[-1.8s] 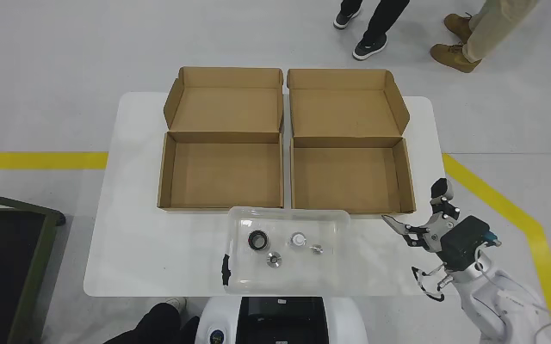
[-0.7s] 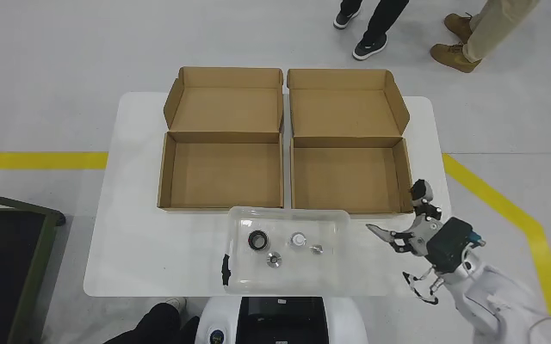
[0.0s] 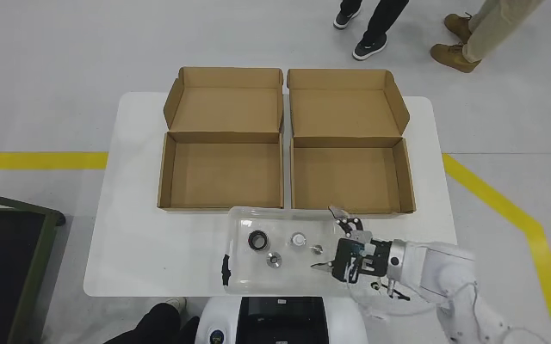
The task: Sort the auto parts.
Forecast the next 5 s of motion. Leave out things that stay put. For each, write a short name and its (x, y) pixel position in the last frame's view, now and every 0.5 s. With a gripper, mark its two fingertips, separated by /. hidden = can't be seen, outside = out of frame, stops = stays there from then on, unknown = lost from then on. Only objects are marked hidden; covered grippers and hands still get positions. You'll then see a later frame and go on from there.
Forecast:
white bottle with teal label: (298, 240) (298, 240) (297, 241) (297, 242) (296, 243) (297, 243) (292, 224) (305, 183) (336, 147) (351, 134) (322, 154)
robot's right gripper: (313, 269)/(326, 207) (299, 279)/(306, 217) (295, 276)/(301, 218) (291, 258)/(294, 228) (290, 252)/(291, 235) (286, 249)/(288, 229) (279, 238)/(283, 214) (296, 195)/(304, 168) (331, 157)/(345, 127) (345, 149)/(359, 117) (315, 164)/(327, 137)

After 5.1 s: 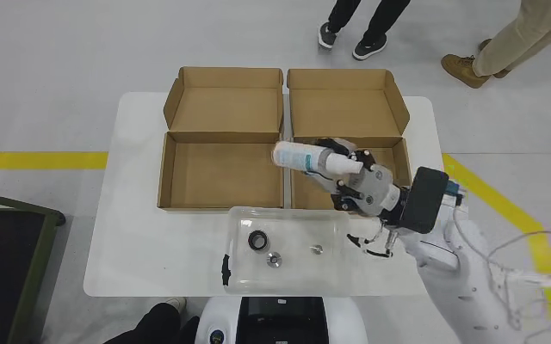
white bottle with teal label: (315, 159) (307, 174) (314, 172) stops
robot's right gripper: (307, 171)/(318, 145) (300, 180)/(310, 162) (307, 175)/(316, 161) (307, 175)/(315, 162) (304, 179)/(313, 165) (301, 193)/(329, 146) (300, 237)/(318, 175) (307, 269)/(313, 207) (315, 277)/(318, 219) (314, 262)/(314, 234) (308, 253)/(308, 246)

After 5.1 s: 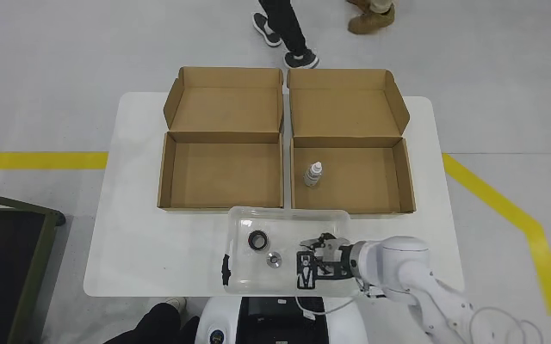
small silver-capped vial: hidden (282, 249) (277, 208) (306, 183) (335, 157) (339, 150) (334, 158) (340, 168) (346, 179) (342, 181) hidden
robot's right gripper: (305, 253)/(305, 246) (279, 252)/(280, 243) (277, 213)/(280, 202) (317, 167)/(322, 155) (343, 156)/(350, 143) (342, 150)/(349, 138) (326, 166)/(332, 156) (330, 176)/(334, 169) (338, 180)/(342, 175) (335, 183)/(338, 177) (332, 182)/(335, 176)

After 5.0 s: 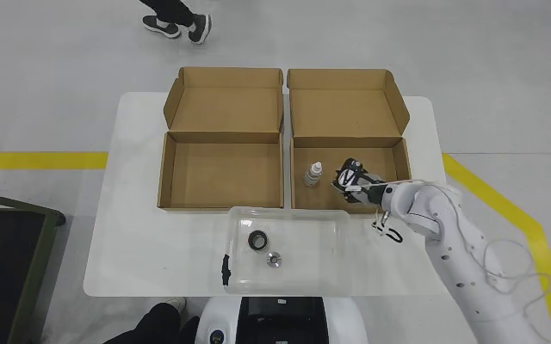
silver metal bushing: (274, 260) (274, 260) (274, 260) (274, 260) (274, 260) (274, 260) (274, 260) (273, 260) (273, 260) (272, 260) (269, 249)
robot's right gripper: (332, 182)/(335, 176) (333, 184)/(337, 176) (327, 195)/(351, 150) (319, 224)/(341, 167) (298, 259)/(308, 198) (285, 281)/(288, 220) (280, 279)/(281, 232) (273, 277)/(273, 244) (269, 270)/(269, 251) (268, 269)/(267, 250) (264, 262)/(265, 240)

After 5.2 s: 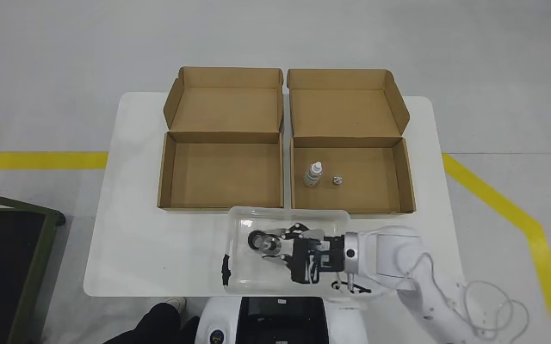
silver metal bushing: (268, 244) (269, 225) (293, 193) (295, 183) (289, 178) (256, 188) hidden hidden hidden hidden hidden
robot's right gripper: (263, 256)/(265, 234) (261, 238)/(266, 211) (280, 207)/(289, 177) (306, 183)/(318, 151) (278, 190)/(287, 163) (244, 200)/(250, 178) (225, 191)/(231, 172) (212, 191)/(217, 172) (211, 190)/(215, 173) (217, 187)/(222, 171) (222, 189)/(227, 171)

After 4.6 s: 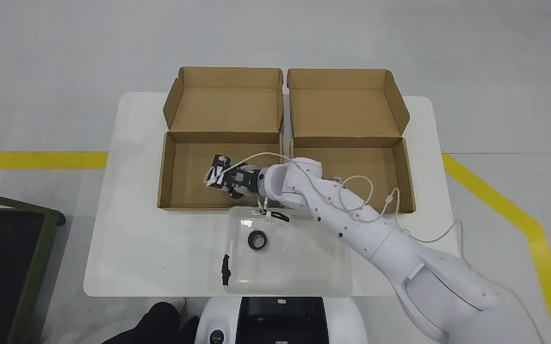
black cylindrical sleeve: (258, 241) (258, 241) (258, 241) hidden hidden (258, 241) (258, 241) (258, 241) (256, 240) (255, 237) (260, 225)
robot's right gripper: (218, 186)/(222, 171) (222, 192)/(229, 167) (212, 200)/(225, 147) (221, 221)/(233, 157) (244, 281)/(241, 214) (251, 283)/(249, 220) (257, 277)/(256, 219) (256, 263)/(258, 219) (251, 254)/(253, 229) (251, 253)/(252, 225) (252, 242)/(256, 210)

